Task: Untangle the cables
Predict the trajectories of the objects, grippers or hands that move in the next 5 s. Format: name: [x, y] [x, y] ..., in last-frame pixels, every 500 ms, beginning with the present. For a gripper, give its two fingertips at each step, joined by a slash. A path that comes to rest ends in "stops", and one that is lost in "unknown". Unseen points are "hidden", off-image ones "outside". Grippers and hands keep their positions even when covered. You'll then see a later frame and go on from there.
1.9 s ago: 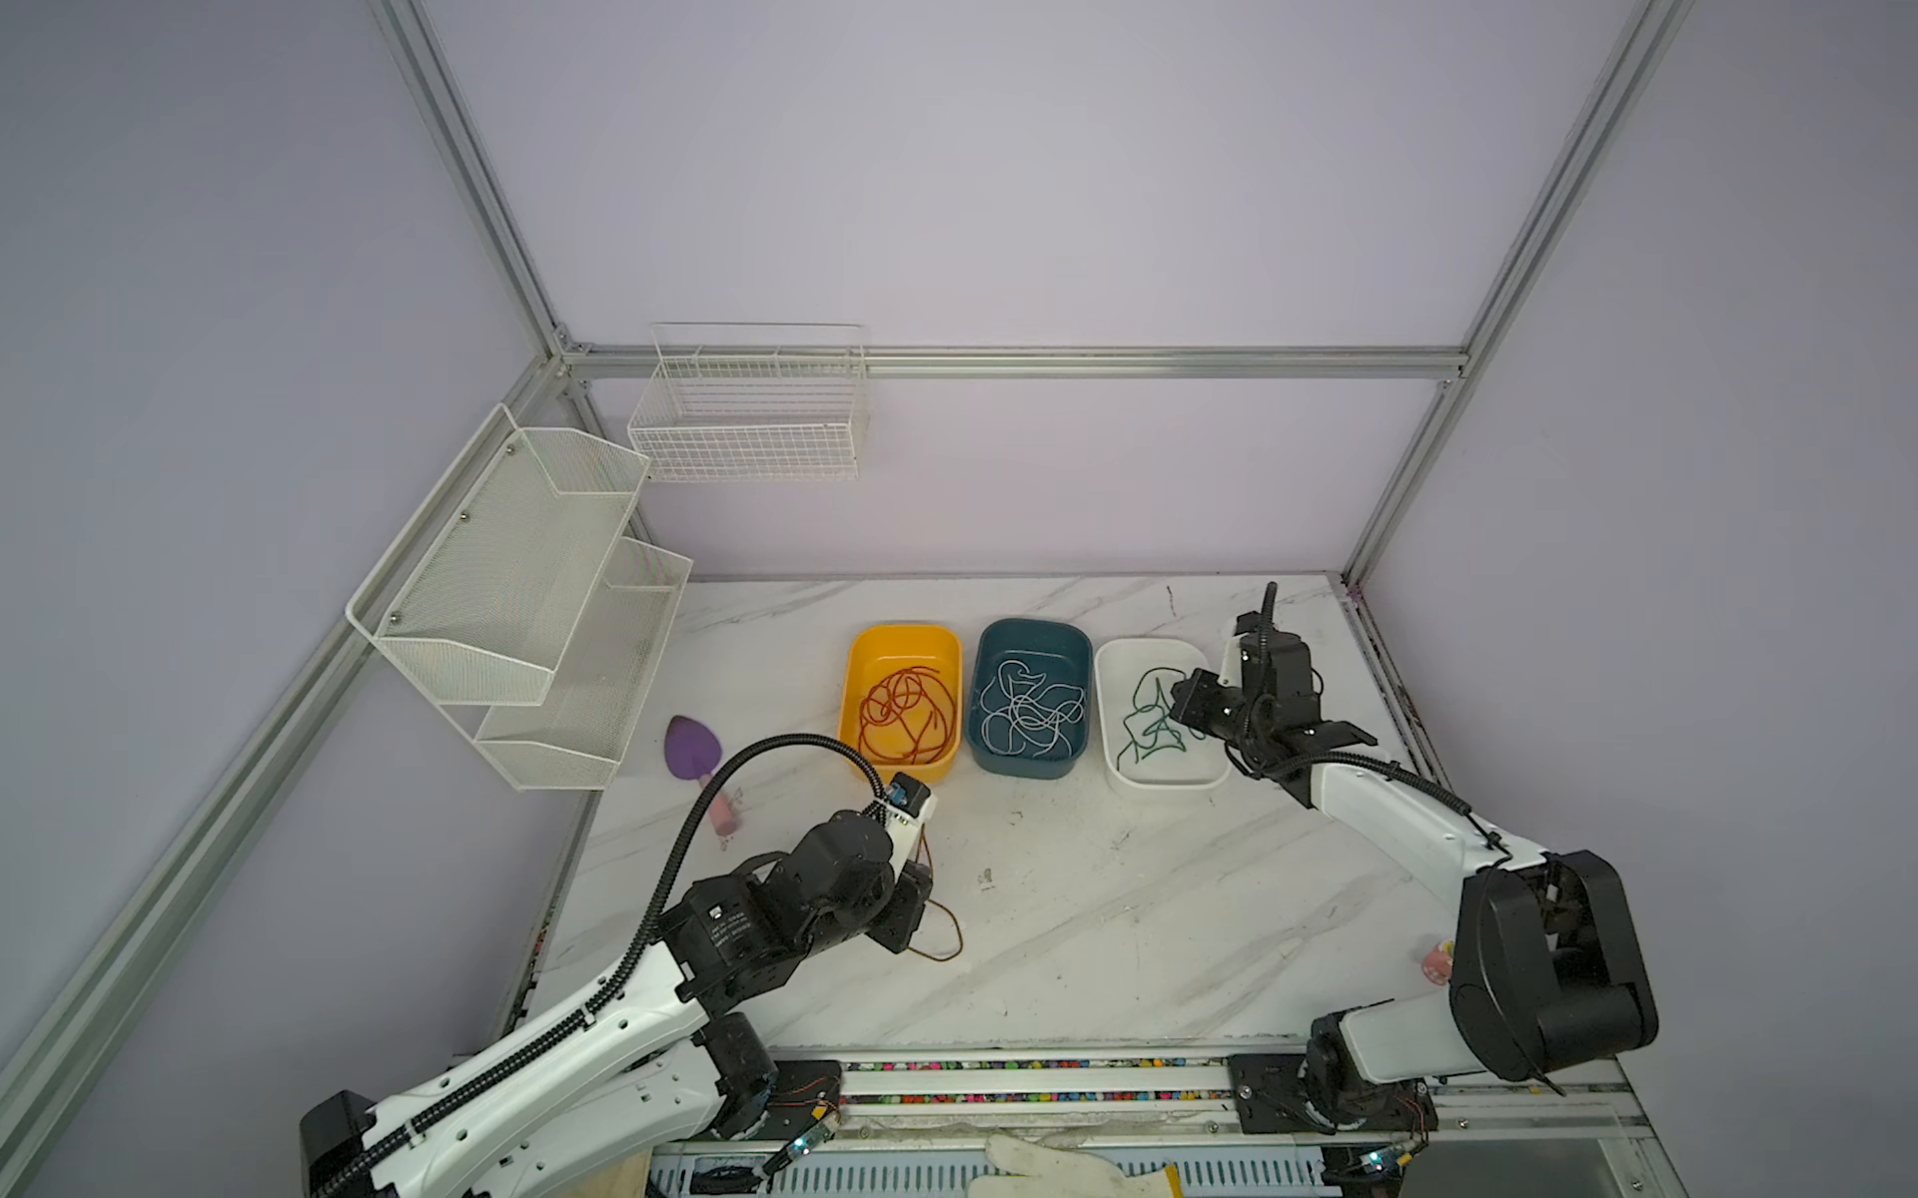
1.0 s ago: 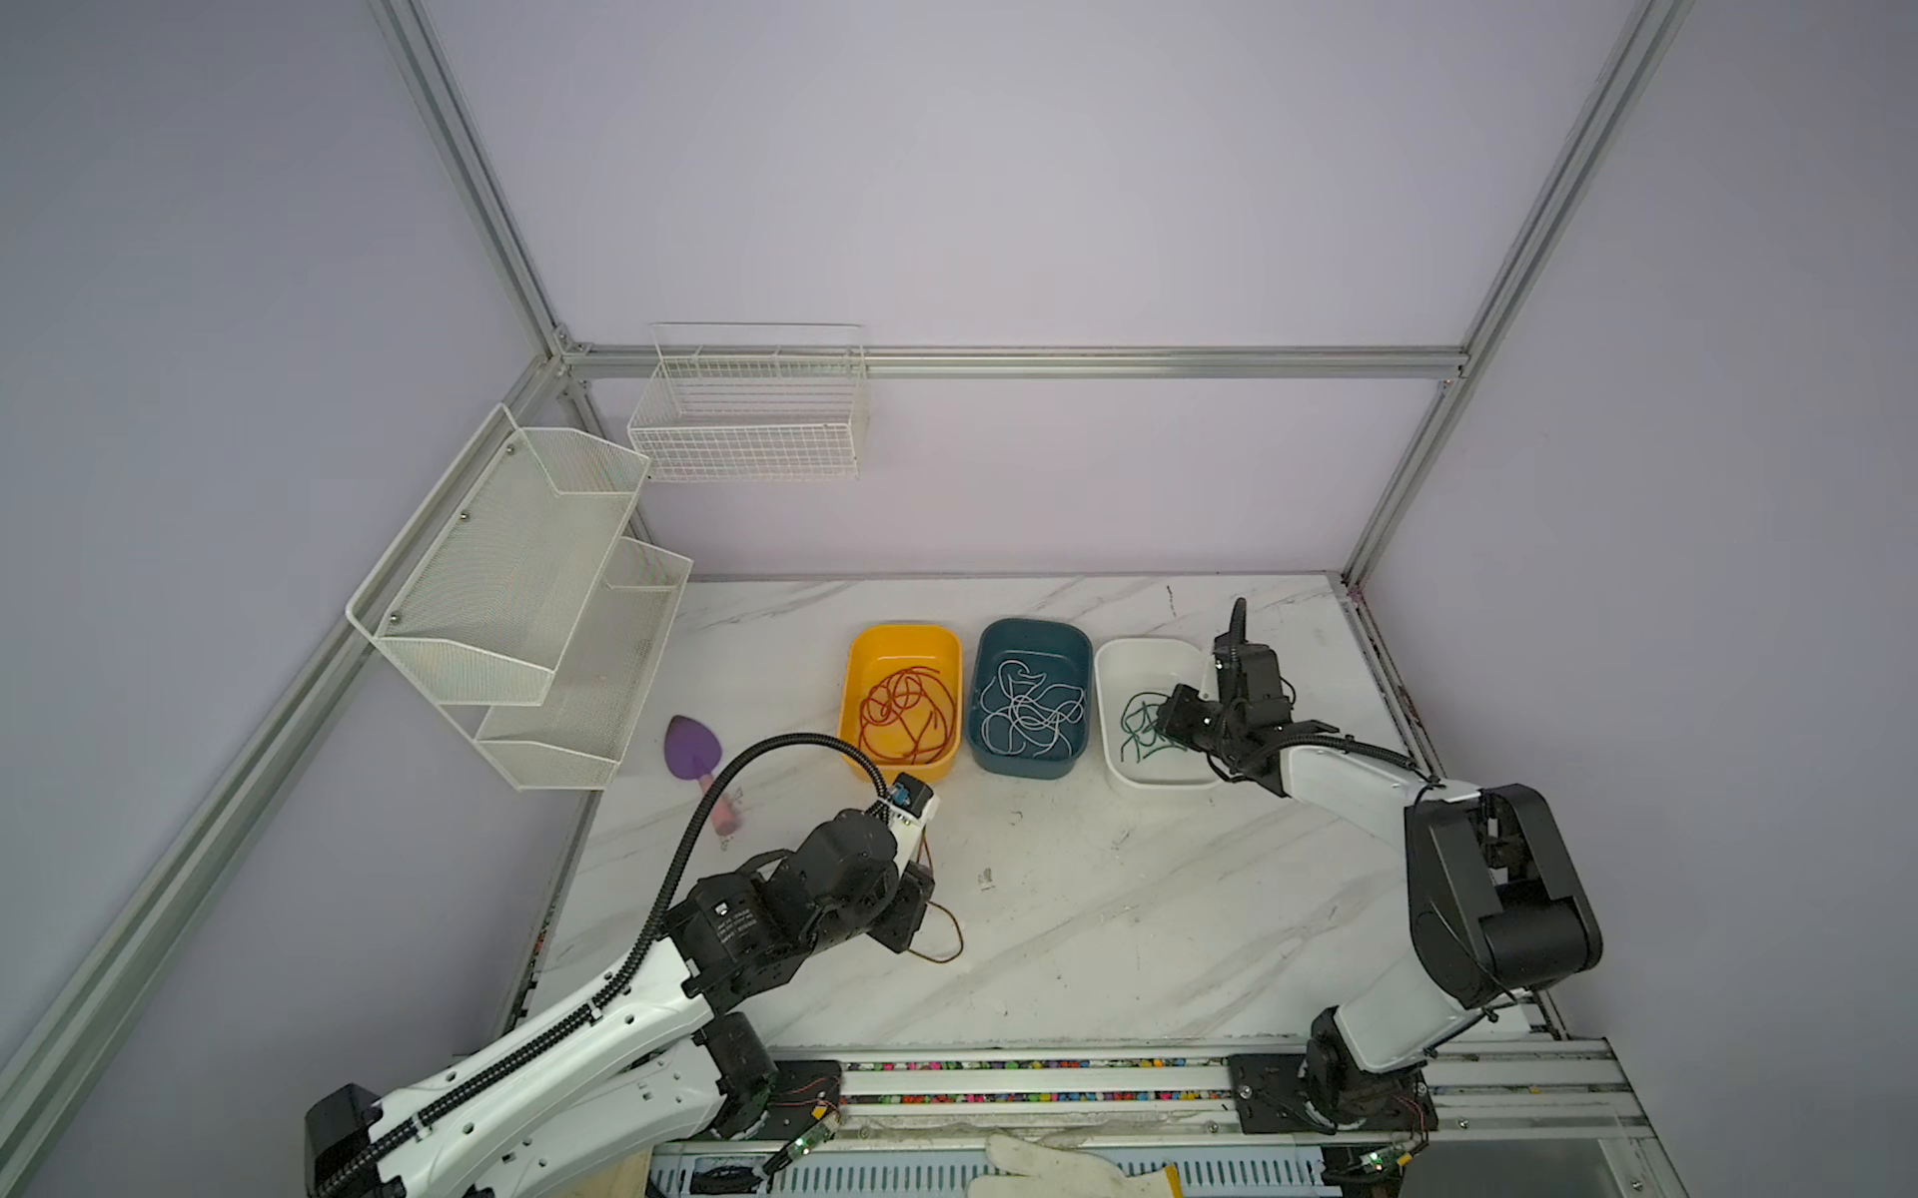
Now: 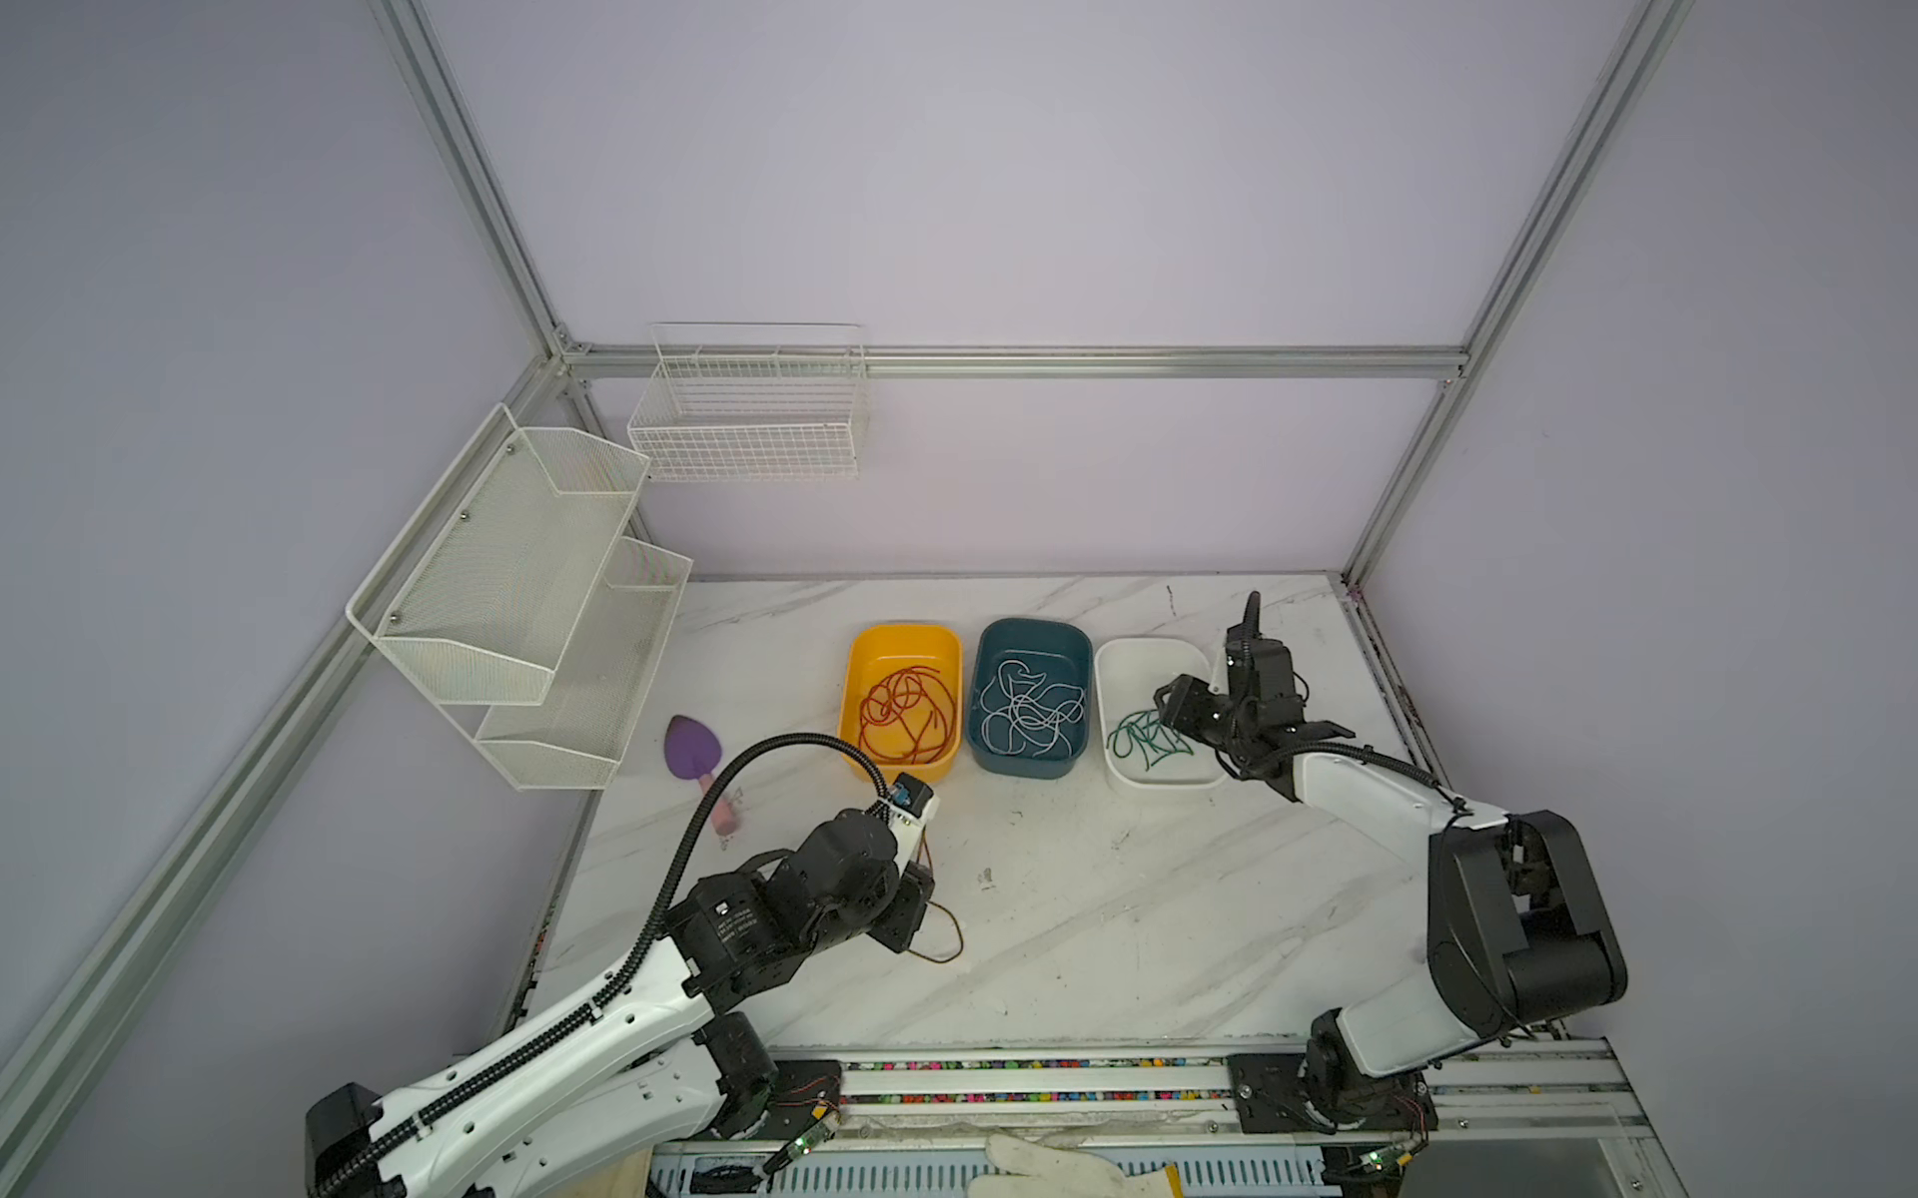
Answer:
red cable: [932, 904] [932, 904] [930, 899] [934, 861] [941, 803] [924, 708] [892, 649] [860, 590] [860, 619] [860, 650] [874, 672]
robot's left gripper: [925, 875]/[927, 876] [925, 876]/[926, 877] [921, 872]/[922, 873] [926, 832]/[928, 833] [932, 764]/[933, 765] [931, 669]/[932, 670] [891, 586]/[894, 587] [855, 545]/[857, 545] [858, 565]/[859, 565] [849, 590]/[850, 590] [856, 603]/[858, 603]
robot's right gripper: [1158, 693]/[1186, 706] [1166, 670]/[1219, 693] [1200, 652]/[1264, 676] [1225, 674]/[1289, 697] [1288, 697]/[1365, 714] [1337, 718]/[1419, 739] stops

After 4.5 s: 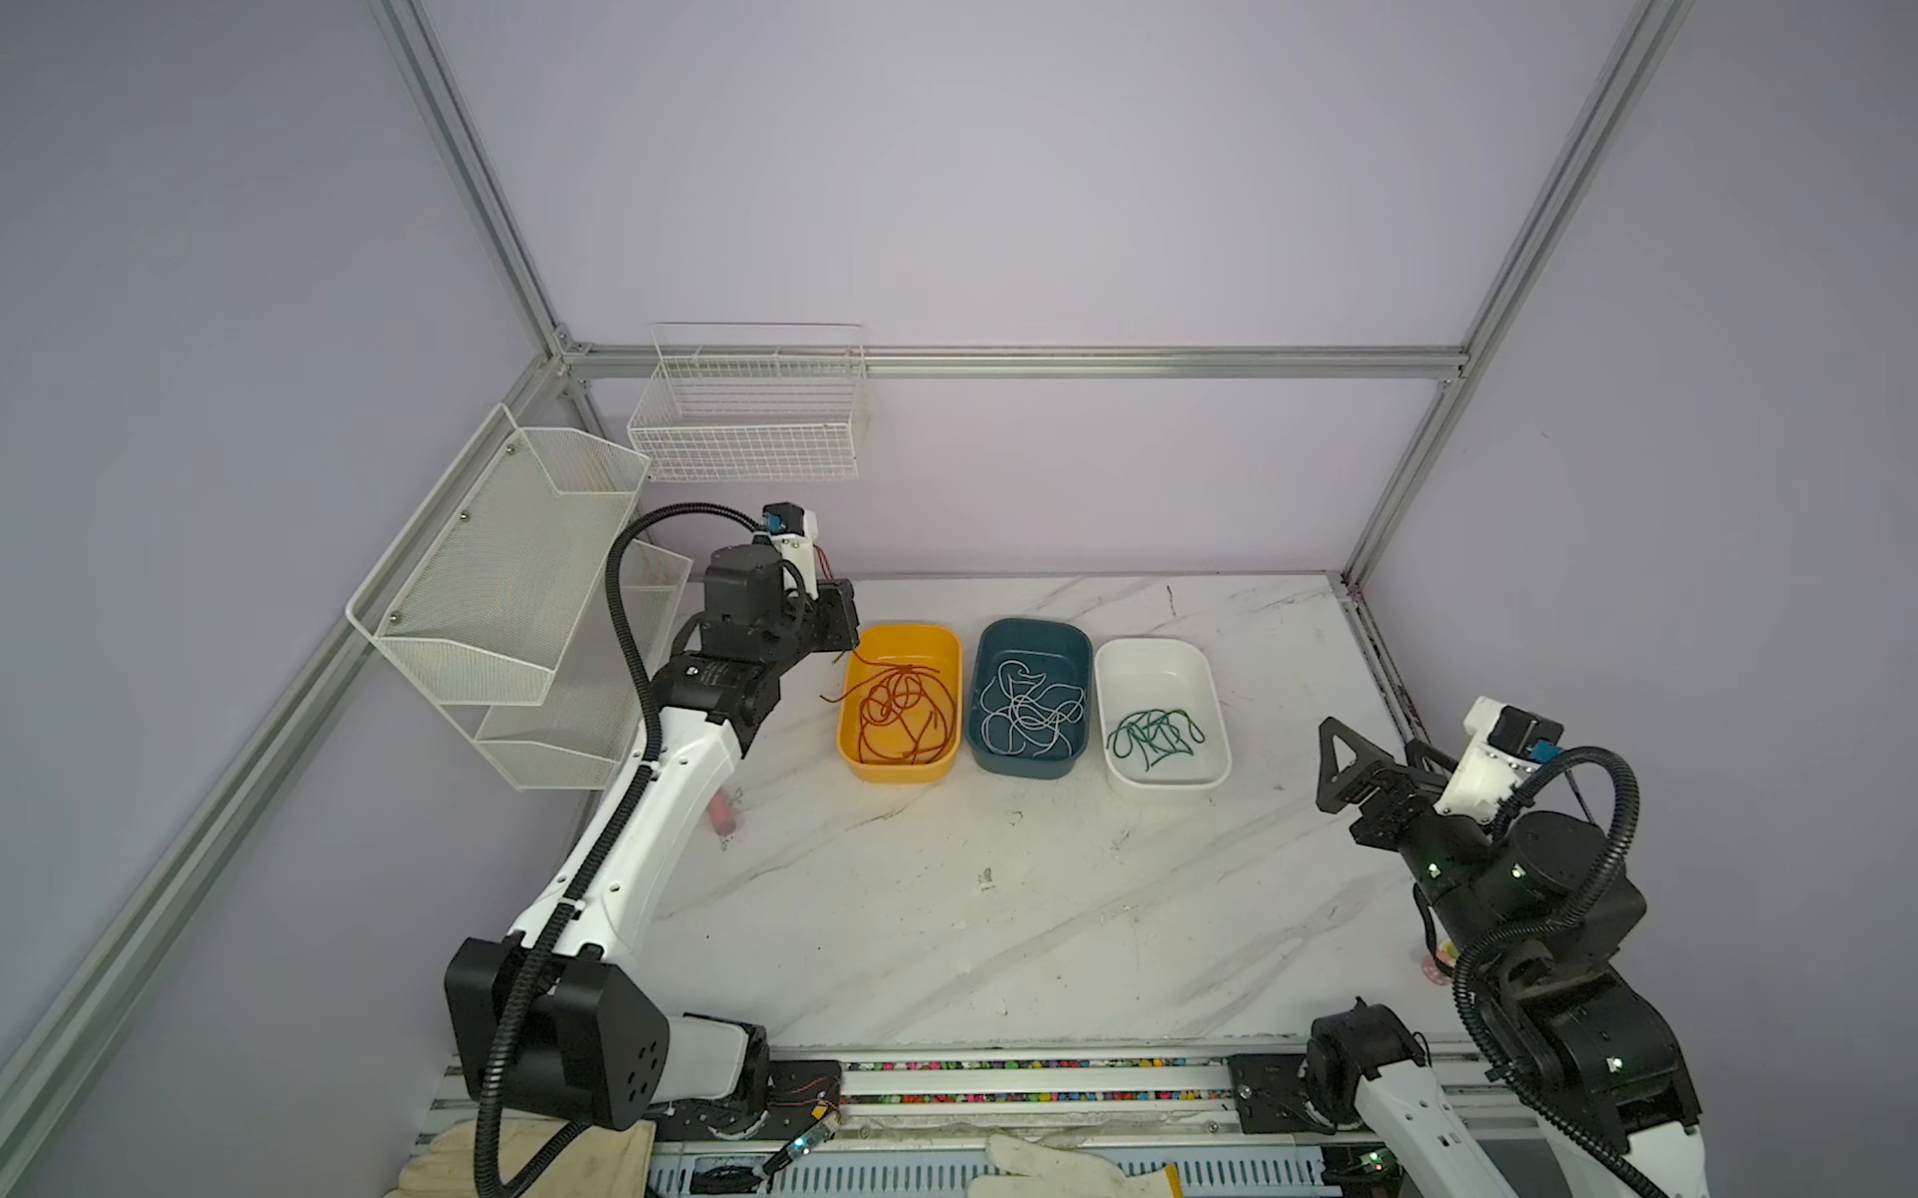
red cable: [860, 650] [874, 672] [890, 681] [899, 694] [896, 707] stops
robot's left gripper: [849, 590]/[850, 590] [856, 603]/[858, 603] [888, 608]/[890, 608] [903, 614]/[904, 614] [892, 643]/[894, 643] [895, 683]/[897, 683] [903, 695]/[904, 695] [904, 690]/[906, 690] [898, 696]/[900, 696] [896, 679]/[903, 678] [883, 674]/[908, 673]

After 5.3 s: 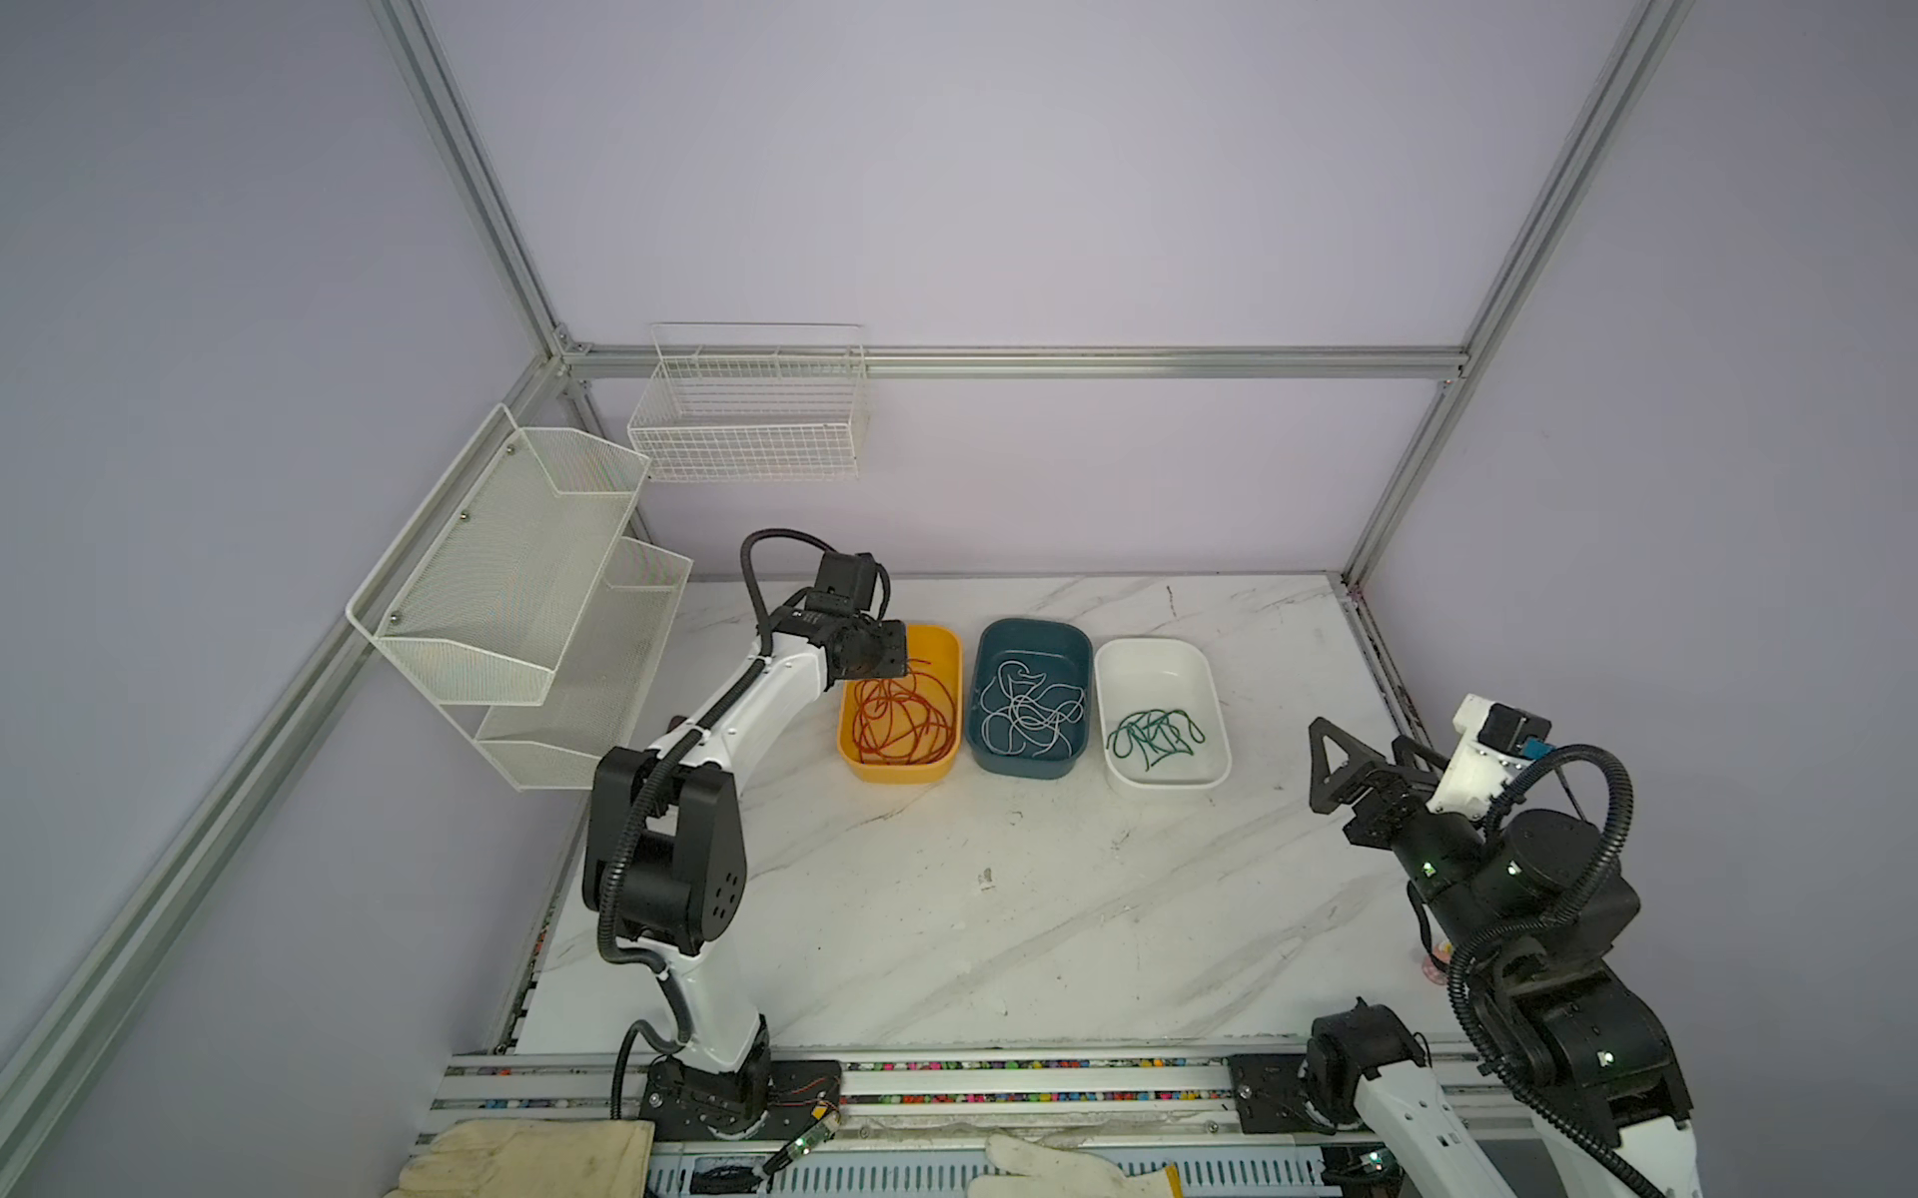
robot's left gripper: [868, 653]/[904, 651] [837, 615]/[891, 610] [753, 677]/[837, 665] [728, 738]/[811, 718] [717, 743]/[797, 721] [710, 742]/[787, 723] [697, 740]/[774, 718] [689, 731]/[766, 709] [707, 738]/[782, 721] stops
robot's right gripper: [1317, 722]/[1396, 739] [1316, 721]/[1394, 738] [1287, 710]/[1356, 733] [1269, 667]/[1332, 697] [1274, 684]/[1350, 711] [1252, 682]/[1327, 699] [1246, 676]/[1321, 687] stops

